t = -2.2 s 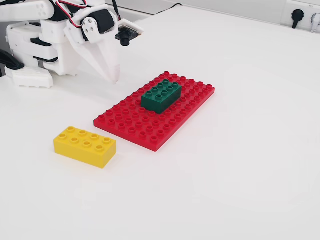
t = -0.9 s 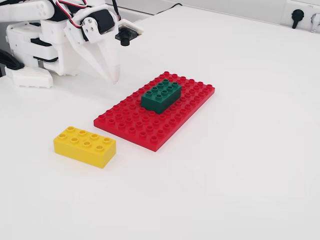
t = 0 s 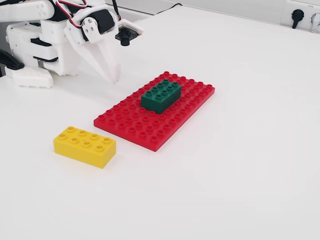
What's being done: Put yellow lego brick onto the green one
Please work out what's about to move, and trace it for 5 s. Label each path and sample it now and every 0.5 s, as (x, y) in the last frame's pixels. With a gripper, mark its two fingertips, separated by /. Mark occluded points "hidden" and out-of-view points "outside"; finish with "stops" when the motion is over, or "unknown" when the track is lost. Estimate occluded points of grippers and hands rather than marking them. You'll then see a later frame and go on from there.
white robot gripper: (114, 83)/(117, 82) (114, 83)/(117, 82) (114, 83)/(117, 82) (114, 83)/(117, 82) (114, 83)/(117, 82) (114, 83)/(117, 82) (114, 83)/(117, 82) (114, 76)/(121, 72) (114, 69)/(124, 62) (117, 31)/(128, 20) (93, 19)/(86, 13)

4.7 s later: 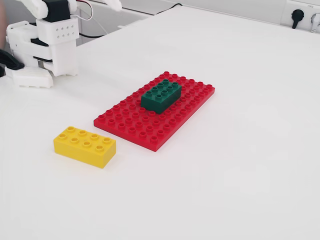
white robot gripper: (119, 10)/(128, 0) (75, 25)/(58, 22) (78, 80)/(60, 88) (78, 98)/(60, 109) (78, 115)/(60, 131) (77, 118)/(56, 134) (76, 117)/(47, 139) (80, 124)/(52, 151) (83, 129)/(59, 157) (80, 131)/(58, 157) (79, 132)/(60, 156)

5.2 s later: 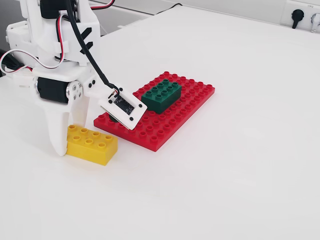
yellow lego brick: (87, 144) (88, 143) (86, 121) (125, 56) (143, 53) (153, 65) (158, 66) (162, 67) (159, 73) (157, 80) (164, 70)
white robot gripper: (79, 133)/(62, 155) (79, 133)/(62, 155) (75, 112)/(59, 133) (102, 54)/(109, 69) (121, 54)/(140, 66) (133, 67)/(159, 77) (138, 69)/(163, 79) (142, 71)/(166, 80) (138, 76)/(162, 86) (137, 86)/(159, 96) (143, 74)/(167, 85)

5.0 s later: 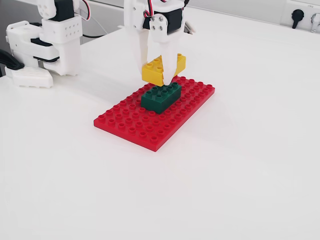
yellow lego brick: (164, 70) (166, 71) (159, 77) (159, 80) (161, 82) (163, 78) (160, 76) (160, 76) (161, 76) stops
white robot gripper: (143, 74)/(167, 85) (146, 77)/(170, 87) (139, 83)/(163, 93) (139, 86)/(164, 96) (141, 88)/(166, 98) (143, 84)/(168, 93) (141, 82)/(164, 92) (141, 82)/(165, 92) stops

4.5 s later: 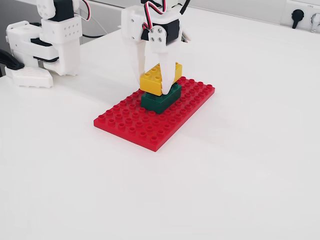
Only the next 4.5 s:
white robot gripper: (141, 84)/(166, 94) (141, 84)/(166, 94) (142, 83)/(166, 94) (141, 83)/(170, 95) (141, 84)/(174, 96) (137, 75)/(170, 80) (118, 40)/(136, 40) (108, 38)/(115, 37) (109, 66)/(114, 64) (110, 88)/(114, 86)

